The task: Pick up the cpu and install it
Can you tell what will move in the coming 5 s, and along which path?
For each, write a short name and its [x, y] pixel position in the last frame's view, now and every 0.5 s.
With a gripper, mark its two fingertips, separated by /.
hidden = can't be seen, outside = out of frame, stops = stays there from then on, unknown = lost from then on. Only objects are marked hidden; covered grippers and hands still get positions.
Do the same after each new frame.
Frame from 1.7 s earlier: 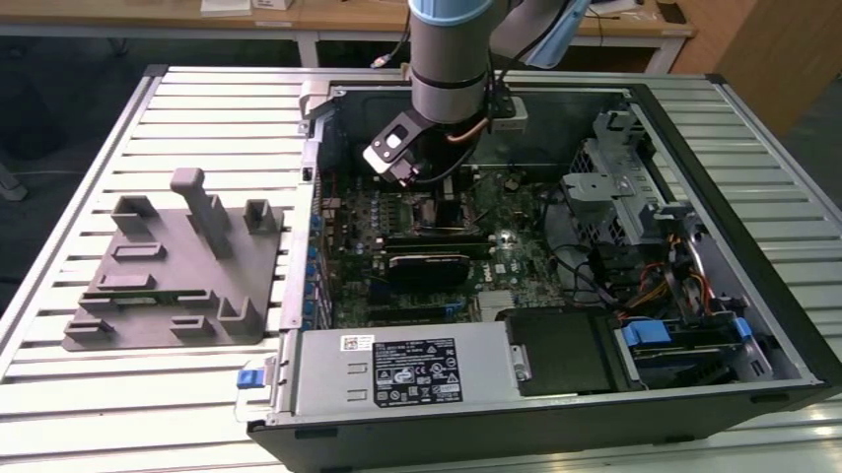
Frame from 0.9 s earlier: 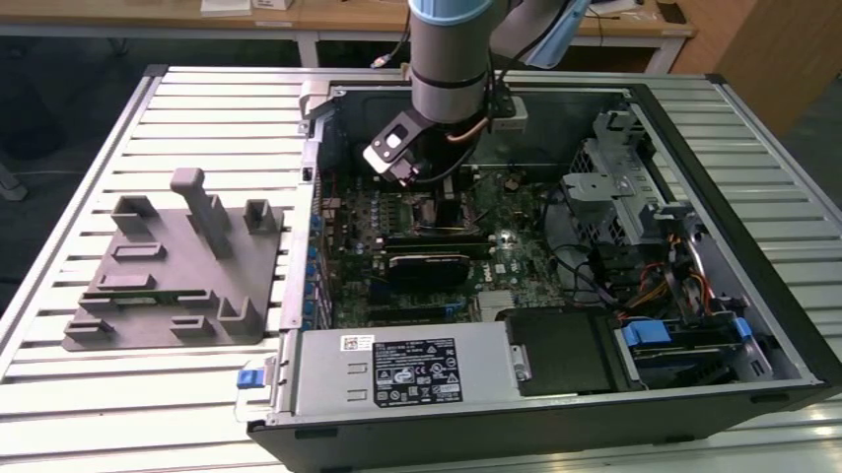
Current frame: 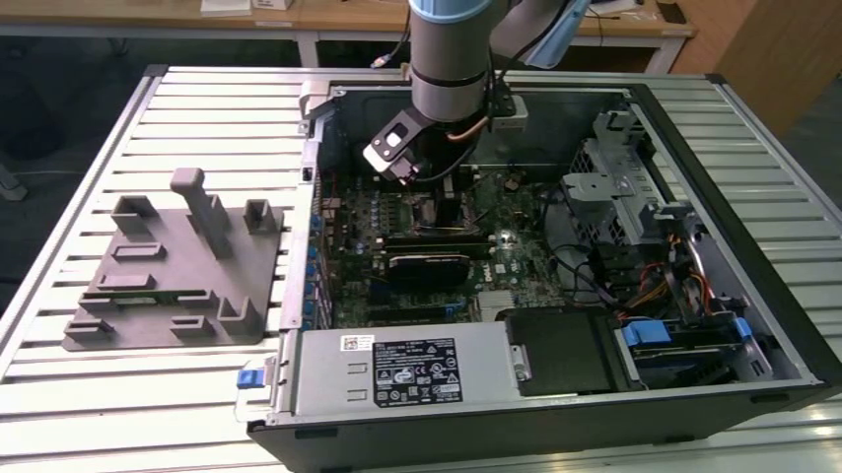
gripper: [443, 232]/[440, 205] [443, 231]/[440, 203] [443, 231]/[440, 203] [443, 229]/[440, 206] [442, 226]/[440, 210] [442, 221]/[441, 216] [441, 218]/[441, 218] [441, 219]/[441, 218] [441, 219]/[441, 218] [442, 216]/[442, 215] [442, 211]/[442, 211]

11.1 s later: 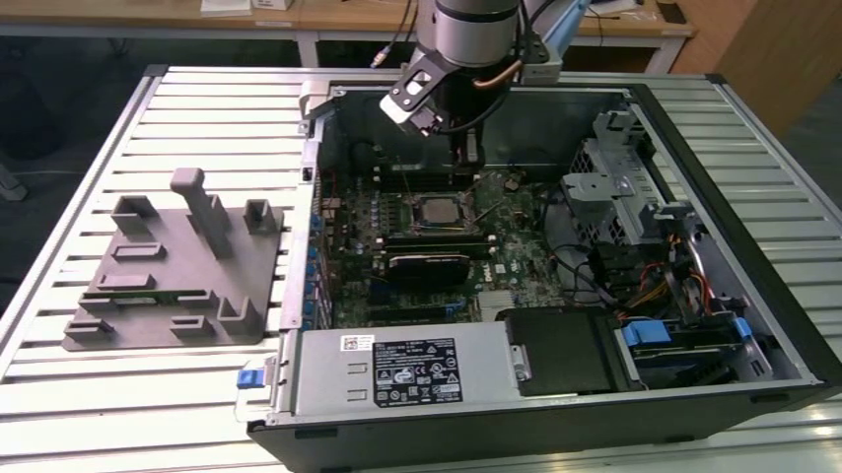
gripper: [460, 189]/[460, 189] [464, 189]/[464, 189] [469, 189]/[469, 188] [474, 189]/[474, 188] [480, 189]/[480, 188] [485, 188]/[485, 188] [490, 188]/[490, 188] [495, 188]/[495, 188] [501, 188]/[500, 188] [506, 188]/[506, 188] [511, 188]/[511, 188]

